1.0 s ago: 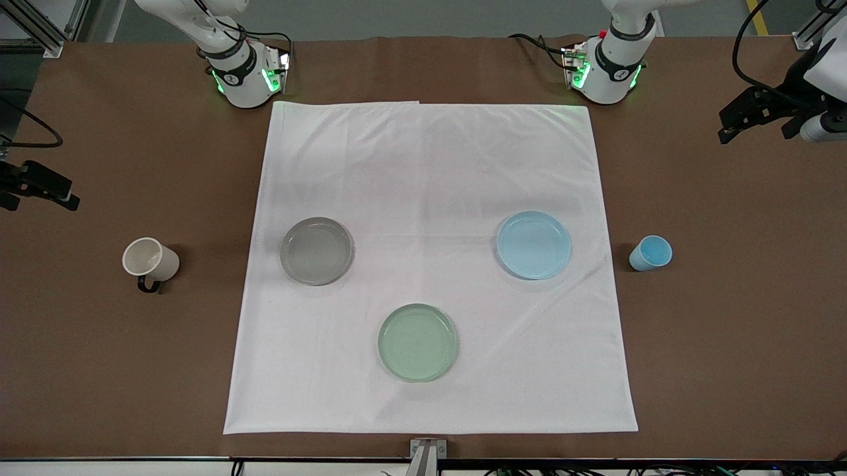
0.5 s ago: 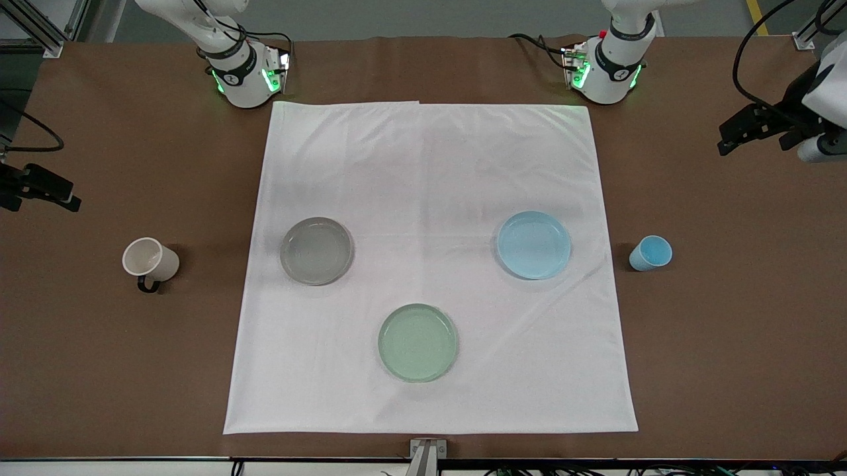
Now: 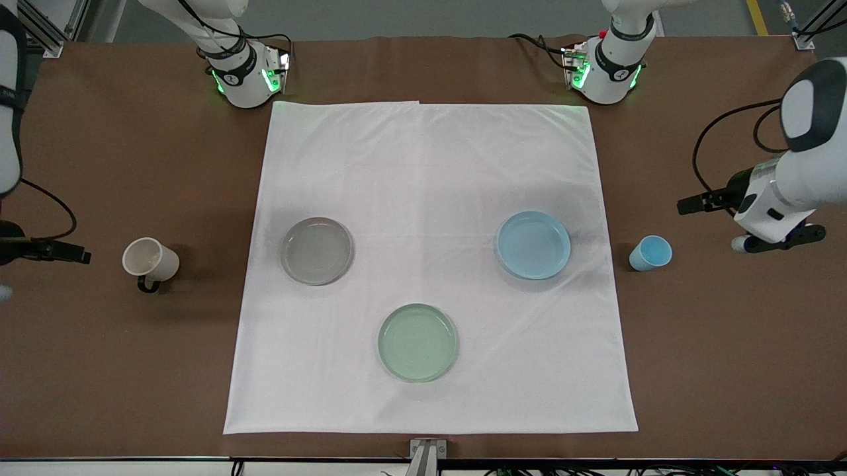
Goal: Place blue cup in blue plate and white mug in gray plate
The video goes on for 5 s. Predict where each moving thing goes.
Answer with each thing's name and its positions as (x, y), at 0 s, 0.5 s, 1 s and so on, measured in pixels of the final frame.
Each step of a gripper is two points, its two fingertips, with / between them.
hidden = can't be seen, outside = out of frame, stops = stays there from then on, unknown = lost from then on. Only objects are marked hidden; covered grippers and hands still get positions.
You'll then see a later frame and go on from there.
white mug: (150, 262) (150, 262) (150, 262) (150, 262) (150, 262) (148, 259) (143, 252) (199, 232) (275, 230) (297, 234) (303, 238)
blue cup: (650, 253) (650, 253) (650, 253) (650, 253) (649, 255) (631, 259) (576, 259) (540, 262) (529, 262) (529, 258) (530, 254)
robot's left gripper: (680, 210)/(723, 202) (663, 241)/(697, 230) (657, 254)/(684, 244) (657, 253)/(679, 245) (665, 255)/(667, 254) (650, 251)/(651, 250) (583, 249)/(584, 248) (549, 254)/(550, 253) (536, 255)/(537, 254) (539, 245)/(540, 244) (543, 264)/(563, 246)
robot's right gripper: (43, 256)/(88, 259) (96, 299)/(135, 297) (117, 291)/(154, 288) (131, 285)/(156, 283) (138, 285)/(153, 284) (140, 286)/(148, 285) (138, 282)/(145, 281) (187, 259)/(195, 258) (276, 255)/(284, 255) (298, 266)/(305, 266) (304, 267)/(311, 267)

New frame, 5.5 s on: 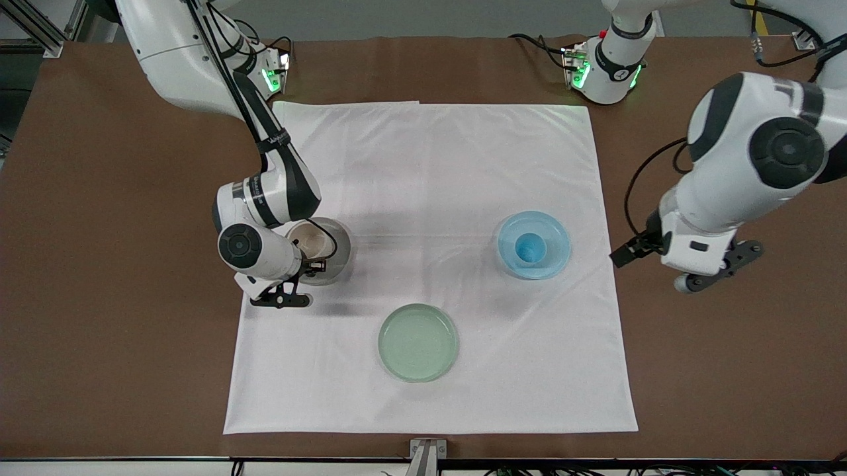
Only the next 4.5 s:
robot's left gripper: (618, 260)/(658, 238) (708, 235)/(759, 221) (732, 180)/(791, 172) (716, 140)/(770, 134) (704, 149)/(757, 145) (697, 149)/(753, 146) (702, 152)/(758, 148) stops
robot's right gripper: (305, 269)/(313, 269) (265, 236)/(301, 239) (148, 178)/(190, 183) (92, 182)/(136, 183) (25, 185)/(80, 187) (3, 185)/(61, 187) stops

